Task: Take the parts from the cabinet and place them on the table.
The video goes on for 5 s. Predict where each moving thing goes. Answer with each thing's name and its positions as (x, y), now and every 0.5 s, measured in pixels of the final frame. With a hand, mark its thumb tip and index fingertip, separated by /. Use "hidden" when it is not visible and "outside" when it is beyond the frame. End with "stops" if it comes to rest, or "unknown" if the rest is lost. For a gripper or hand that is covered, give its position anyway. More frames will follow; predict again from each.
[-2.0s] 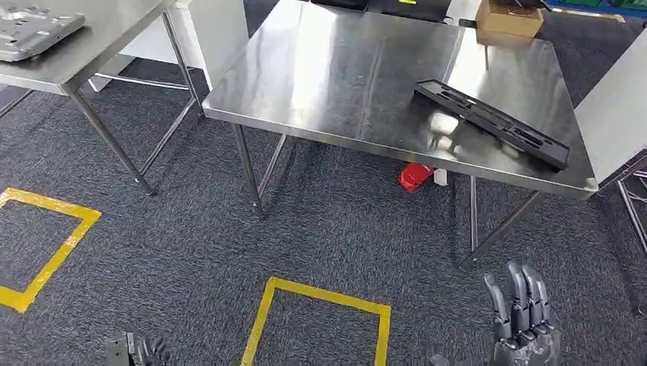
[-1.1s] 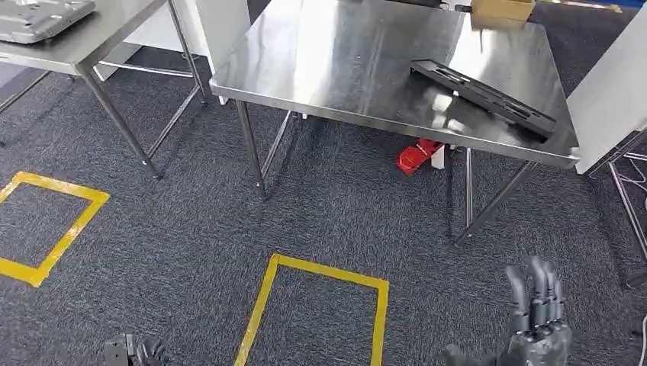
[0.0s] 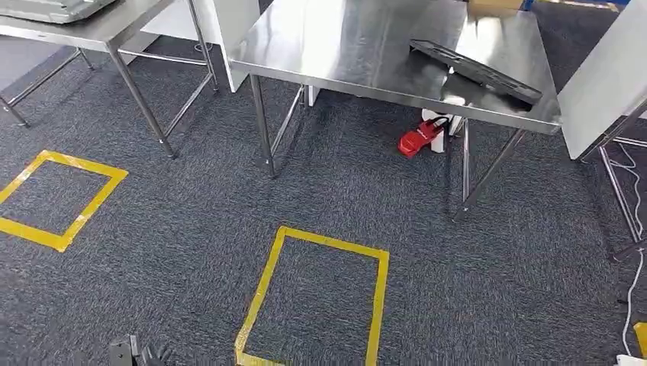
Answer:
left robot hand: (172, 363)/(165, 348) outside outside (172, 356)/(169, 338) (178, 357)/(176, 340) (189, 359)/(188, 343) (199, 361)/(200, 346) (205, 362)/(208, 348) (182, 364)/(178, 350) outside outside

